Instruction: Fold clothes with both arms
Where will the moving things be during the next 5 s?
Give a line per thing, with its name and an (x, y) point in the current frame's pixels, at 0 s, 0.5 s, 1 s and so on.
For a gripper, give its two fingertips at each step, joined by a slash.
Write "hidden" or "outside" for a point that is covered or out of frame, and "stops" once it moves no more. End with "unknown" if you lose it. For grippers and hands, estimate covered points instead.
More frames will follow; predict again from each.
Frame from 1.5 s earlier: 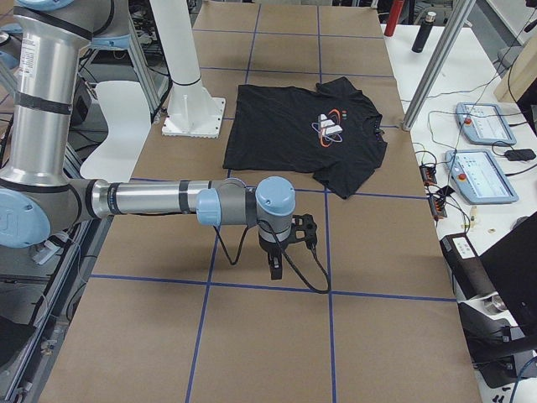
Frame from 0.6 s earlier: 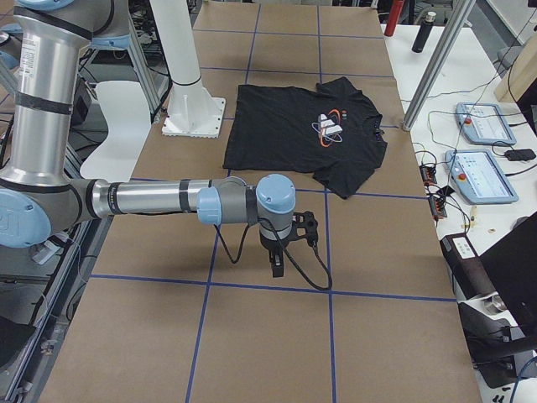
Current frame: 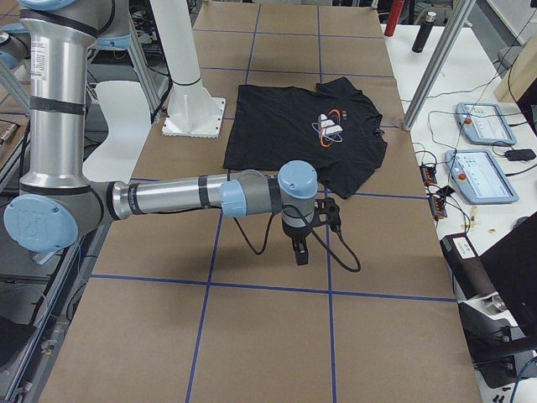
robot's left gripper: outside outside outside/(328, 3) (335, 7)/(328, 12) (335, 9)/(328, 14) stops
robot's right gripper: (291, 234)/(297, 261) (319, 210)/(325, 235) (336, 187)/(340, 210) (344, 181)/(346, 202) (346, 178)/(349, 196) (345, 183)/(348, 198) (344, 189)/(348, 203) (346, 196)/(346, 196) (350, 190)/(350, 190) (356, 163)/(356, 163) (358, 141)/(358, 141)

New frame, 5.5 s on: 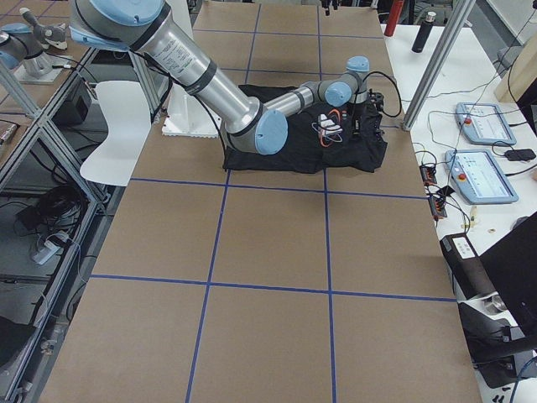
robot's left gripper: (335, 11)/(327, 17) (335, 11)/(327, 17) (337, 11)/(329, 16) (340, 25)/(334, 30) (346, 47)/(343, 53) (349, 62)/(348, 69) (348, 69)/(347, 76) (346, 74)/(345, 80) stops
robot's right gripper: (355, 136)/(355, 136) (351, 137)/(351, 137) (354, 124)/(355, 133) (357, 119)/(358, 133) (352, 142)/(356, 158) (344, 175)/(352, 194) (341, 183)/(350, 203) stops

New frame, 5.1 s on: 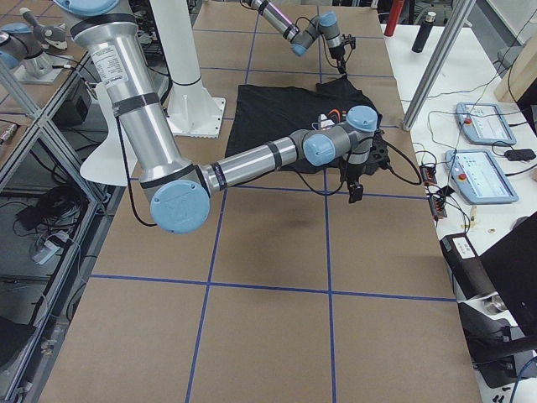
robot's left gripper: (345, 77)/(345, 80) (345, 78)/(345, 80) (345, 79)/(345, 79) (351, 83)/(351, 83) (346, 99)/(346, 99) (346, 107)/(346, 107) (346, 107)/(348, 108) (339, 99)/(343, 103) (319, 85)/(321, 89) (291, 76)/(291, 79) (261, 78)/(260, 81)
robot's right gripper: (343, 182)/(351, 201) (343, 182)/(351, 201) (343, 182)/(351, 201) (343, 181)/(351, 201) (343, 181)/(351, 201) (343, 181)/(351, 201) (343, 182)/(351, 201) (341, 178)/(346, 197) (313, 165)/(314, 186) (278, 161)/(276, 181) (248, 157)/(244, 176)

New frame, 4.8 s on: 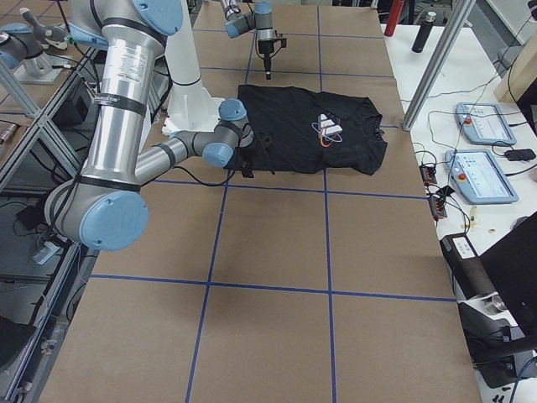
robot's left gripper: (271, 77)/(270, 80) (247, 78)/(247, 82) (242, 83)/(242, 88) stops
robot's right gripper: (257, 158)/(254, 177) (239, 156)/(234, 174) (237, 155)/(233, 173) (237, 155)/(232, 173) (237, 155)/(232, 173) (237, 154)/(233, 173) (236, 154)/(232, 173) (235, 154)/(231, 173) (236, 155)/(232, 172) (231, 161)/(227, 174) (227, 164)/(224, 174)

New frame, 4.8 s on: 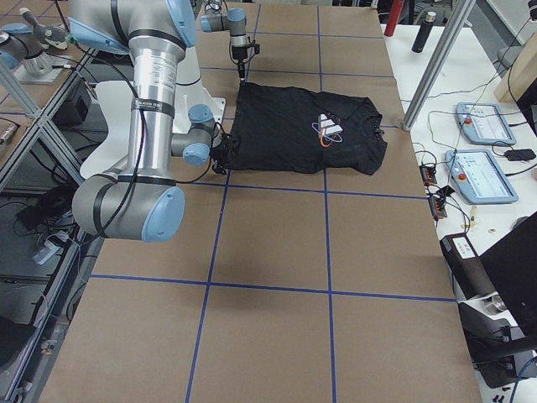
black printed t-shirt: (304, 130) (304, 130) (304, 130) (303, 129) (303, 128) (297, 126) (281, 122) (273, 120) (283, 123) (292, 126) (299, 127)
robot's left gripper: (243, 86)/(243, 86) (243, 86)/(243, 86) (243, 86)/(243, 86) (243, 86)/(243, 86) (243, 85)/(243, 85) (238, 78)/(238, 78) (225, 62)/(225, 63) (216, 55)/(216, 55) (237, 58)/(237, 58) (271, 56)/(271, 56) (291, 52)/(292, 52)
robot's right gripper: (228, 163)/(225, 174) (224, 164)/(222, 173) (222, 165)/(221, 172) (222, 166)/(221, 170) (222, 163)/(222, 163) (221, 156)/(221, 156) (203, 137)/(203, 137) (196, 123)/(196, 123) (223, 132)/(223, 132) (252, 138)/(252, 139) (276, 143)/(276, 143)

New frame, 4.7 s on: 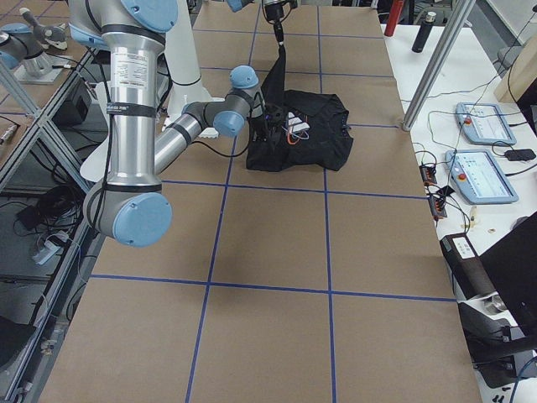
black printed t-shirt: (296, 127) (300, 128) (304, 129) (306, 129) stops
robot's left gripper: (280, 53)/(280, 53) (298, 53)/(298, 54) (311, 60)/(311, 61) (320, 70)/(320, 70) (327, 76)/(327, 76) (331, 78)/(331, 78) (334, 82)/(334, 83) (335, 83)/(335, 84) (335, 84)/(335, 84) (337, 81)/(337, 82) (334, 72)/(334, 78)
robot's right gripper: (263, 141)/(263, 141) (283, 139)/(283, 139) (304, 137)/(304, 137) (319, 141)/(319, 141) (331, 147)/(331, 147) (335, 156)/(335, 157) (341, 159)/(341, 159) (341, 161)/(341, 161) (338, 164)/(338, 164) (338, 167)/(338, 167) (345, 158)/(342, 170)

